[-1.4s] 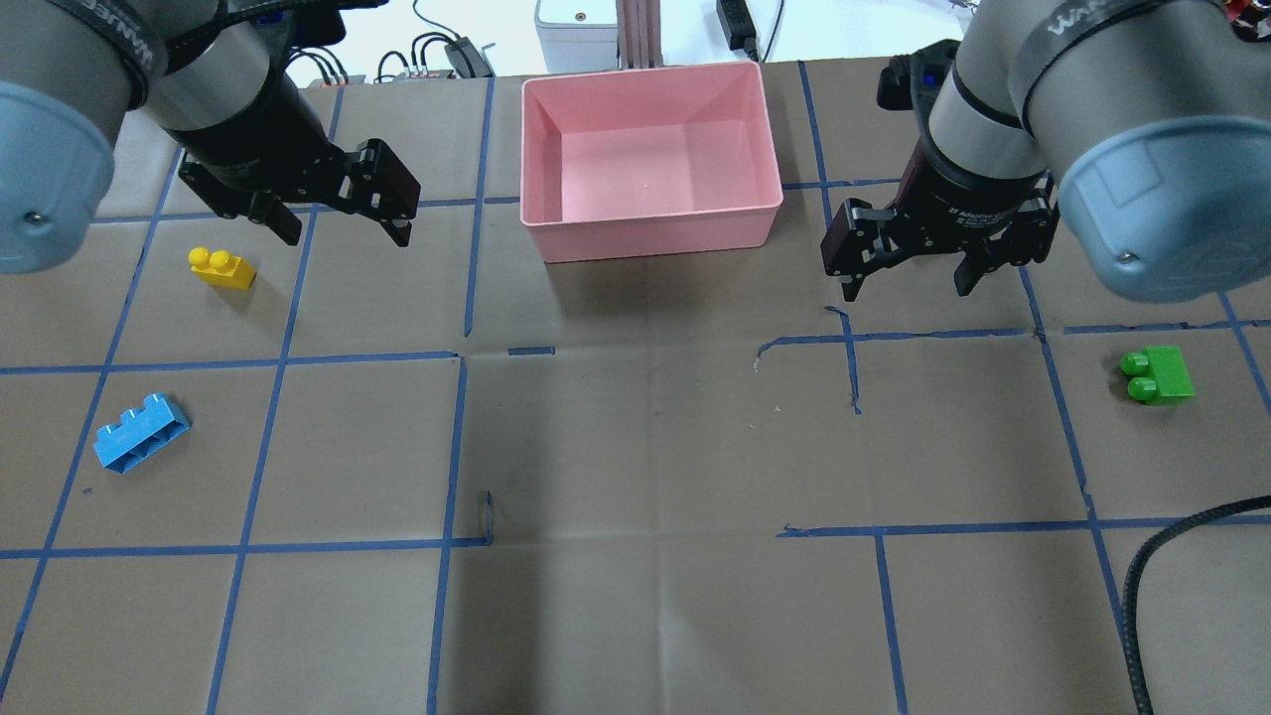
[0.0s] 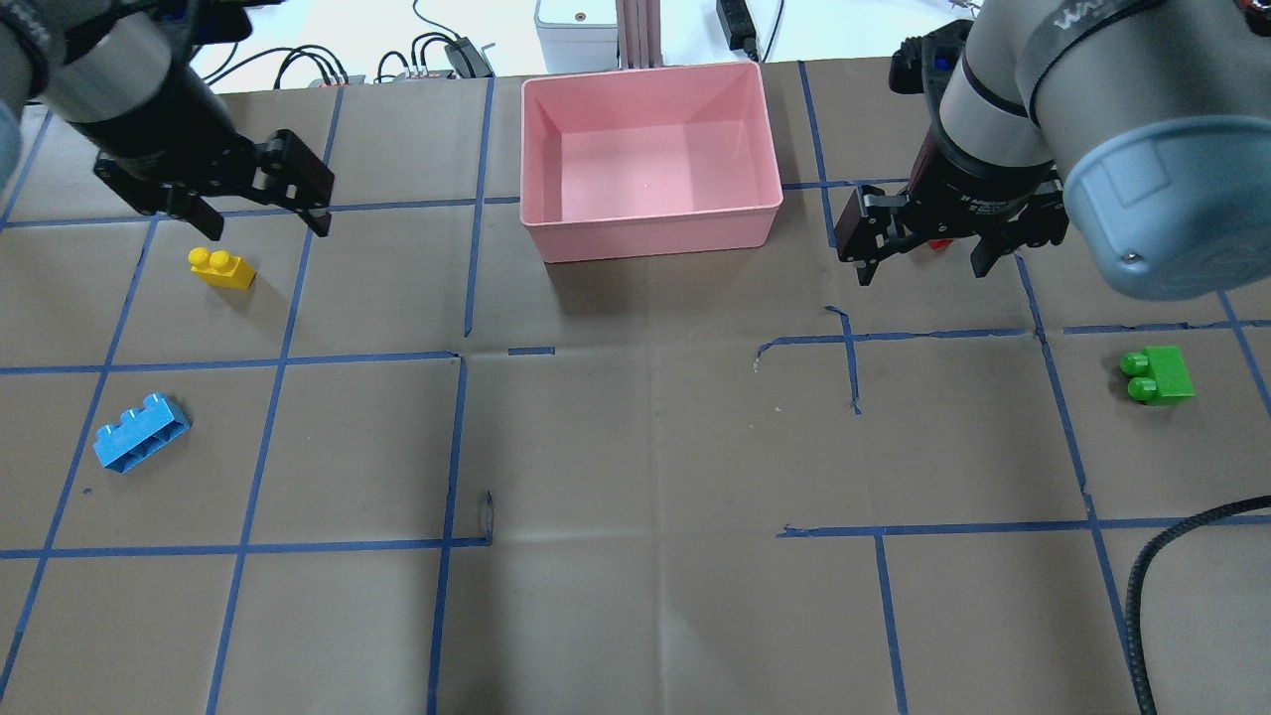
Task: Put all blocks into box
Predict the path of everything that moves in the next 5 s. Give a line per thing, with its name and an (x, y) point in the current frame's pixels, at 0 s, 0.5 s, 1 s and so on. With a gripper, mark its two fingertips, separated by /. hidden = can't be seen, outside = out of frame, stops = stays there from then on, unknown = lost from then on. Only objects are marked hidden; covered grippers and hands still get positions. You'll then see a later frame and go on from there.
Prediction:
robot's left gripper: (221, 234)/(318, 230) outside/(66, 279) outside outside (17, 318)/(35, 378) (75, 332)/(89, 391) (123, 360)/(142, 417) (131, 397)/(153, 451) (137, 403)/(158, 456) stops
robot's right gripper: (865, 277)/(970, 270) (869, 279)/(973, 271) (888, 279)/(991, 266) (1062, 269)/(1160, 246) (1186, 292)/outside (1156, 323)/(1238, 308) (1138, 342)/(1217, 332) (1133, 355)/(1209, 350) (1123, 368)/(1196, 363) (1122, 374)/(1187, 370) (1139, 370)/(1188, 367)

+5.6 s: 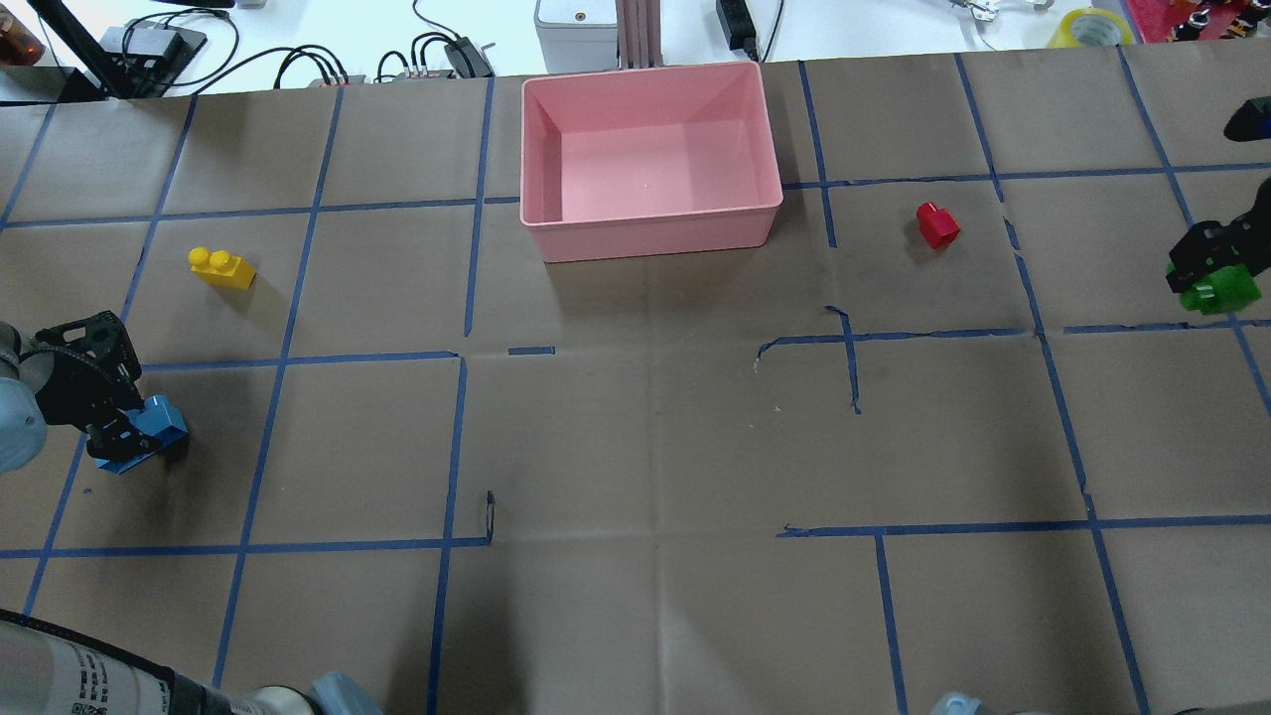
green block: (1217, 284) (1027, 218) (836, 151) (715, 96) (690, 119) (683, 163) stops
blue block: (141, 433) (104, 368) (68, 303) (128, 244) (275, 170) (413, 114) (536, 119) (589, 163) (575, 191) stops
robot's left gripper: (143, 410)/(157, 445) (90, 356)/(112, 390) (33, 284)/(68, 308) (109, 235)/(155, 241) (257, 157)/(307, 154) (392, 102)/(441, 95) (524, 116)/(572, 107) (579, 155)/(623, 147) (552, 133)/(621, 122) (477, 72)/(555, 60) (317, 76)/(398, 74)
robot's right gripper: (1172, 283)/(1227, 277) (1019, 197)/(1073, 185) (788, 157)/(837, 145) (679, 99)/(723, 86) (658, 88)/(720, 67) (714, 92)/(782, 72) (875, 133)/(952, 117) (909, 176)/(977, 164) (885, 205)/(943, 188) (903, 213)/(960, 197) (911, 236)/(966, 222)

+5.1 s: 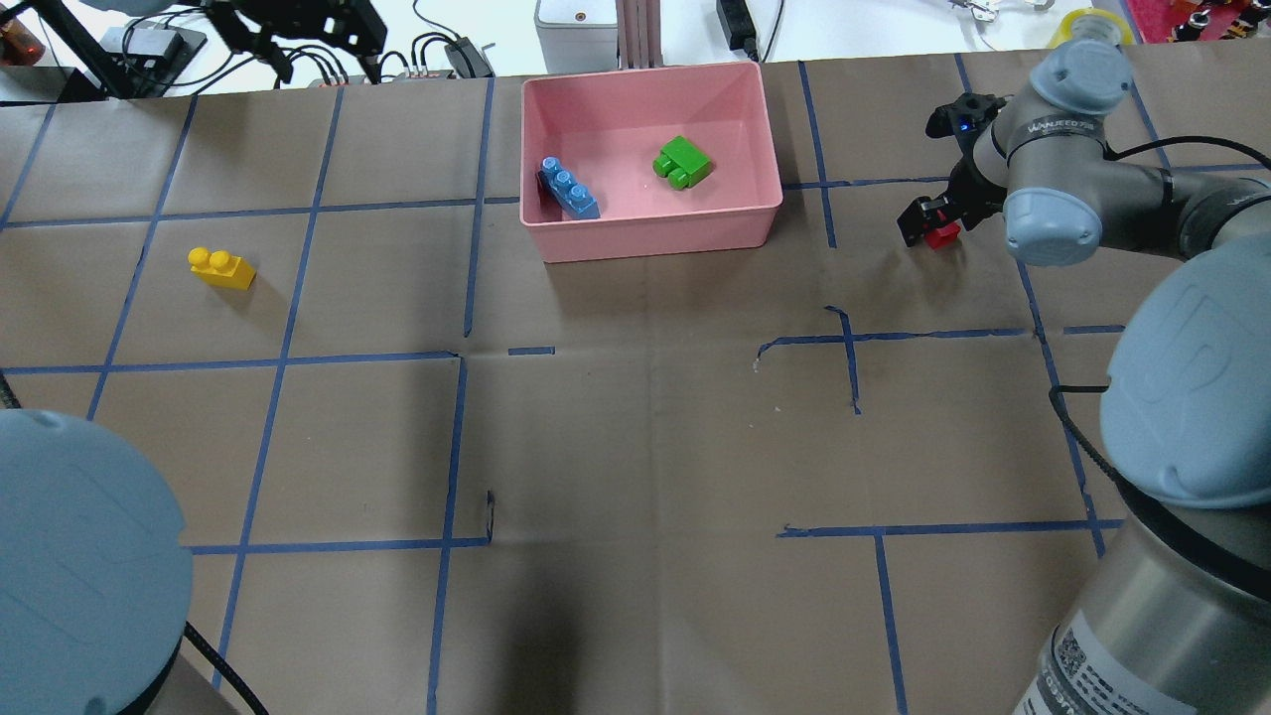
red block: (937, 224) (934, 193) (930, 161) (891, 128) (724, 113) (633, 144) (614, 201) stops
yellow block: (222, 268) (222, 268) (222, 268) (222, 268) (222, 268) (222, 268) (222, 268) (222, 268) (222, 268) (212, 249) (195, 217)
robot's left gripper: (290, 79)/(370, 79) (139, 117)/(216, 118) (115, 130)/(178, 151) (119, 145)/(141, 193) (173, 186)/(162, 241) (205, 206)/(187, 264) (223, 224)/(206, 281) (238, 233)/(219, 289) (242, 247)/(224, 298) (239, 261)/(228, 289) (215, 221)/(210, 242)
robot's right gripper: (911, 238)/(966, 224) (923, 241)/(960, 231) (950, 206)/(973, 200) (887, 137)/(913, 130) (684, 112)/(709, 111) (611, 127)/(666, 126) (626, 124)/(695, 123) (741, 129)/(821, 117) (791, 181)/(891, 165) (816, 305)/(918, 288) (818, 294)/(923, 279)

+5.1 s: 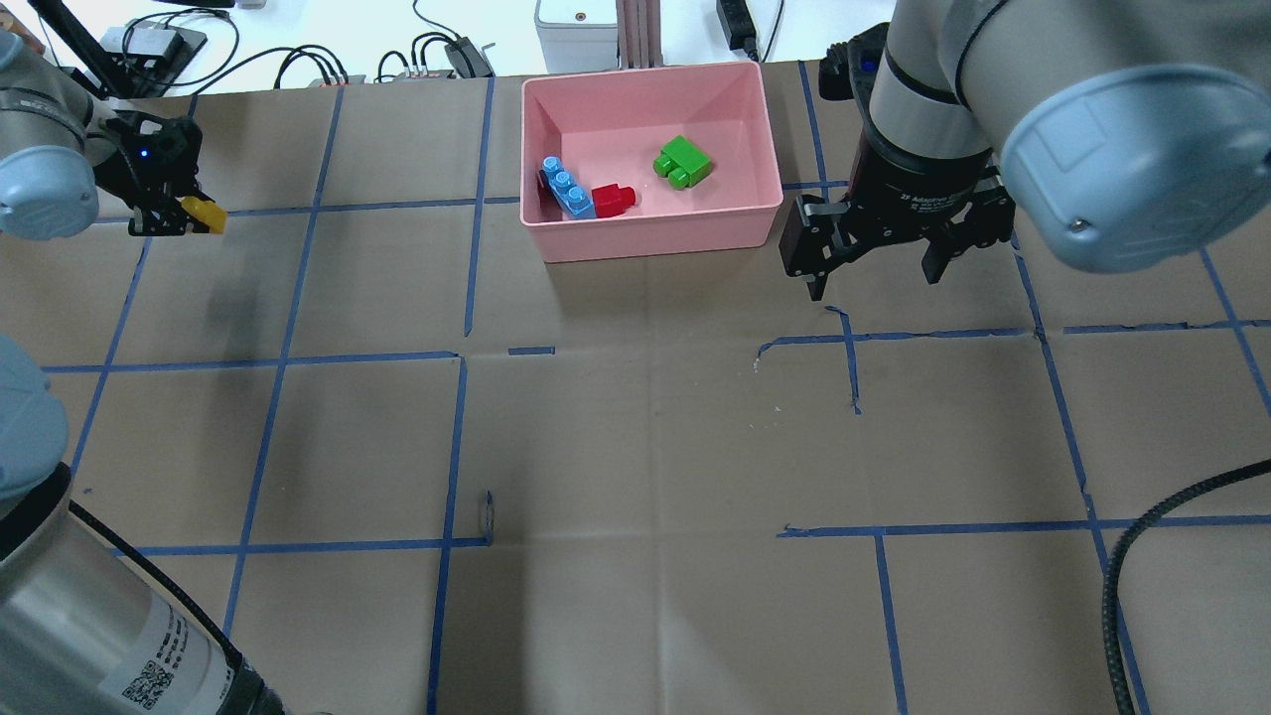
yellow block: (193, 212) (206, 163) (325, 121) (482, 113) (577, 153) (623, 202) (656, 201) (689, 199) stops
robot's left gripper: (209, 210)/(204, 232) (217, 150)/(222, 172) (331, 104)/(350, 114) (484, 99)/(511, 99) (564, 144)/(589, 142) (560, 134)/(609, 130) (464, 77)/(543, 68) (328, 134)/(417, 124) (288, 218)/(384, 213) (290, 224)/(388, 221) (290, 225)/(389, 222)
robot's right gripper: (818, 292)/(923, 277) (822, 285)/(928, 274) (836, 284)/(942, 279) (839, 283)/(945, 278) (836, 278)/(942, 273) (841, 276)/(947, 272) stops

